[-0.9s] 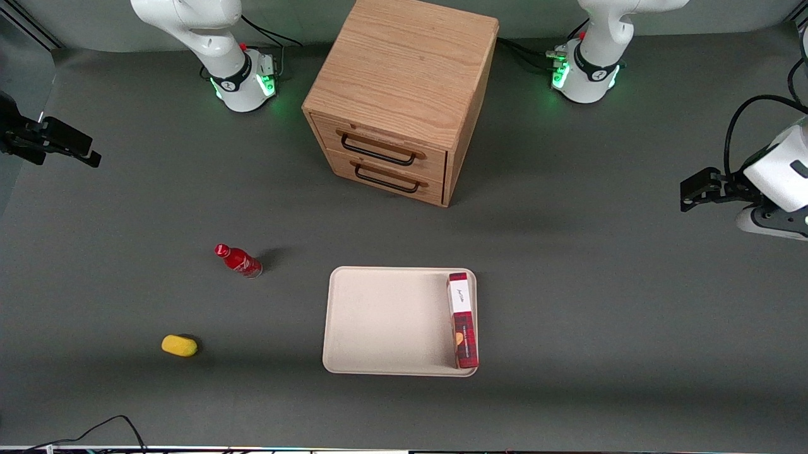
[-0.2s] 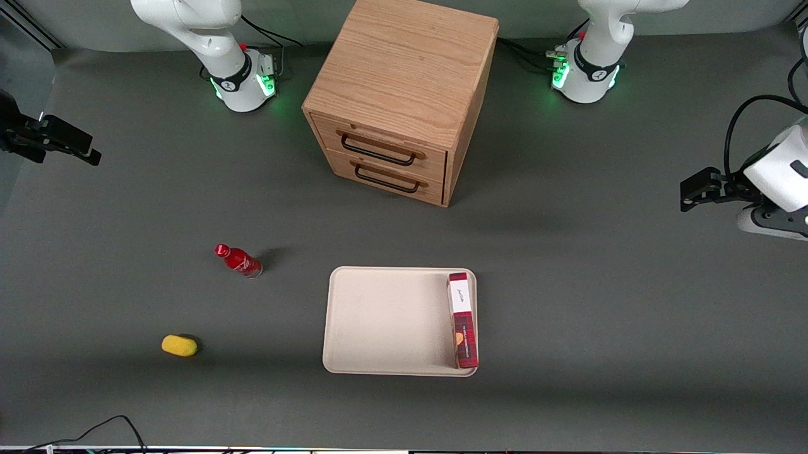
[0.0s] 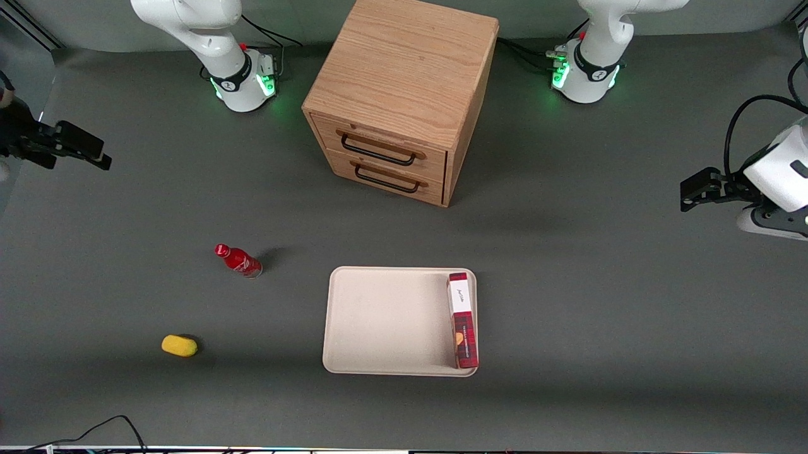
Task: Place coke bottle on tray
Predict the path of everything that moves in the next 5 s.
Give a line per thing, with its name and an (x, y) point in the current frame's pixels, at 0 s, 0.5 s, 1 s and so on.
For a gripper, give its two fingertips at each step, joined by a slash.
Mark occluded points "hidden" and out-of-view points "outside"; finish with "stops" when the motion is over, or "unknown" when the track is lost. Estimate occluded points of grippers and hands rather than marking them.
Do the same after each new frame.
red coke bottle: (240, 261) (240, 261) (240, 261) (240, 261) (240, 261) (240, 261) (235, 255) (184, 231) (178, 232) (234, 261) (287, 299)
gripper: (59, 166)/(110, 167) (133, 218)/(178, 216) (181, 243)/(220, 241) (209, 255)/(245, 251) (212, 256)/(246, 252) (221, 255)/(240, 252) (216, 247)/(229, 246) (158, 221)/(173, 220) (111, 198)/(128, 197) (200, 250)/(215, 249) (283, 297)/(298, 294)

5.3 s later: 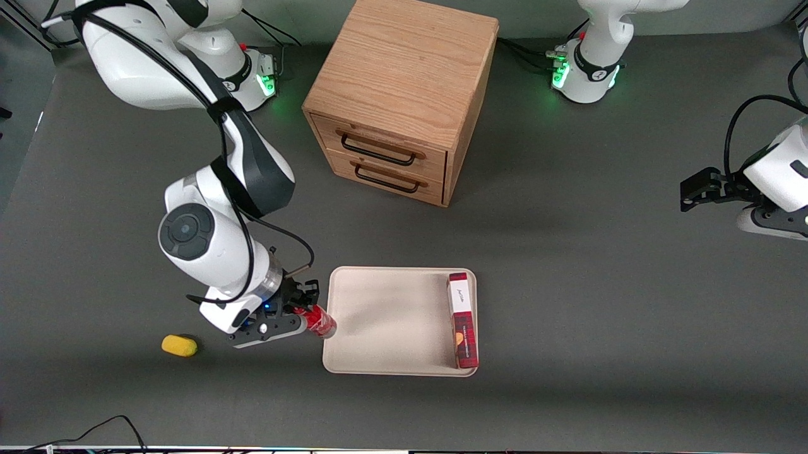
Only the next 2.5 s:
red coke bottle: (317, 320) (337, 326) (342, 331) stops
gripper: (296, 312)/(310, 308) (325, 318)/(338, 314) (321, 323)/(338, 318) (293, 324)/(333, 315) (183, 274)/(230, 267) (107, 197)/(155, 196)

